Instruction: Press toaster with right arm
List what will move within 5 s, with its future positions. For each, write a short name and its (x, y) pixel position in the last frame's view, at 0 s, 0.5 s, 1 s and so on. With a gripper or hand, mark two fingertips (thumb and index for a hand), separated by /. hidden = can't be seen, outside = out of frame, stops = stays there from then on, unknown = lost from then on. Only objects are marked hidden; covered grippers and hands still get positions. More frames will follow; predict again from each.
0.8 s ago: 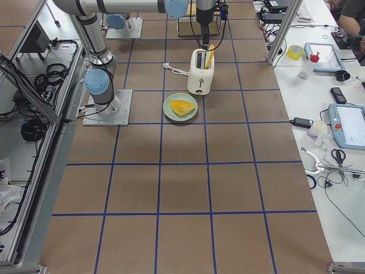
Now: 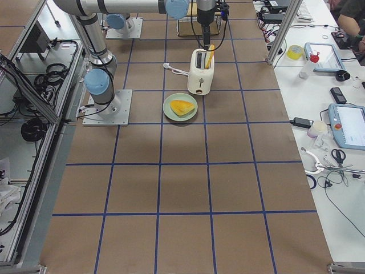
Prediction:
black robot gripper: (206, 50)/(207, 50) (208, 53)/(209, 53) (210, 56)/(211, 56) (211, 62)/(212, 62) (211, 69)/(213, 69) (212, 77)/(213, 77) (207, 79)/(209, 79) (203, 81)/(205, 81) stops
human hand: (360, 42)/(361, 49) (361, 42)/(361, 49) (361, 42)/(361, 49) (361, 42)/(362, 49) (361, 42)/(362, 49) (361, 42)/(362, 49) (360, 37)/(359, 43) (359, 32)/(356, 37) stops

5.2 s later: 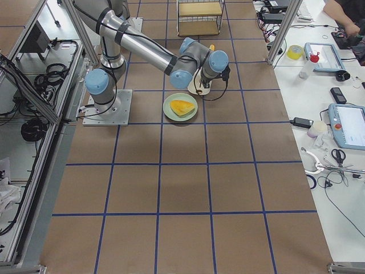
black robot gripper: (201, 82)/(202, 82) (200, 84)/(202, 84) (199, 86)/(201, 86) (198, 88)/(200, 88) (198, 89)/(200, 89) (198, 90)/(200, 90) (201, 89)/(202, 89) (205, 85)/(207, 85) (210, 80)/(212, 80) (214, 75)/(215, 75) (212, 62)/(214, 62)

